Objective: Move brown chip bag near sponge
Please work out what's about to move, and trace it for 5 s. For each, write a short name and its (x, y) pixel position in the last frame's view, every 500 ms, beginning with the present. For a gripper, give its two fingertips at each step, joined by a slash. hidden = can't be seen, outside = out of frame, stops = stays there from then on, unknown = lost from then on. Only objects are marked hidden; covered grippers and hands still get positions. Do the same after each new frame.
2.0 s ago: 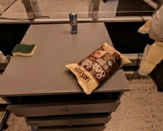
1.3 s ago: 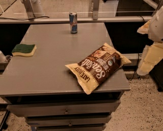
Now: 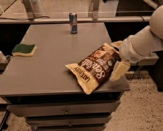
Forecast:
brown chip bag: (98, 67) (97, 65) (95, 64) (94, 63) (94, 62) (94, 62) (94, 62) (94, 62) (94, 62) (92, 63) (92, 63)
robot gripper: (112, 45)/(112, 80) (106, 50)/(104, 77) (103, 53)/(100, 73) (102, 56)/(99, 70) (102, 56)/(100, 68) (102, 56)/(100, 68) (102, 56)/(100, 68) (102, 56)/(100, 68) (102, 56)/(100, 68) (101, 51)/(101, 74) (102, 42)/(103, 78)

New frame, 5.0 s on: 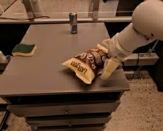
brown chip bag: (92, 63) (92, 63) (91, 61) (88, 58) (80, 53) (69, 49) (63, 47) (61, 43) (59, 40) (53, 39) (49, 41)
robot gripper: (102, 42)/(103, 78) (99, 45)/(100, 75) (97, 47)/(97, 68) (93, 48)/(93, 60) (86, 46)/(86, 52) (75, 41)/(74, 48) (69, 38)/(68, 45) (66, 35)/(66, 41) (64, 31)/(65, 37) (58, 29)/(58, 36) (51, 31)/(52, 38)

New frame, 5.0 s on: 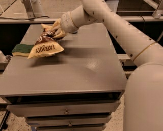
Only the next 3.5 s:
brown chip bag: (49, 41) (45, 42) (42, 43) (41, 44) (39, 45) stops
robot gripper: (51, 31)/(52, 38) (48, 31)/(49, 38) (44, 32)/(46, 39) (42, 30)/(47, 42) (38, 22)/(54, 50) (47, 19)/(60, 51) (56, 17)/(66, 52) (66, 18)/(72, 54)

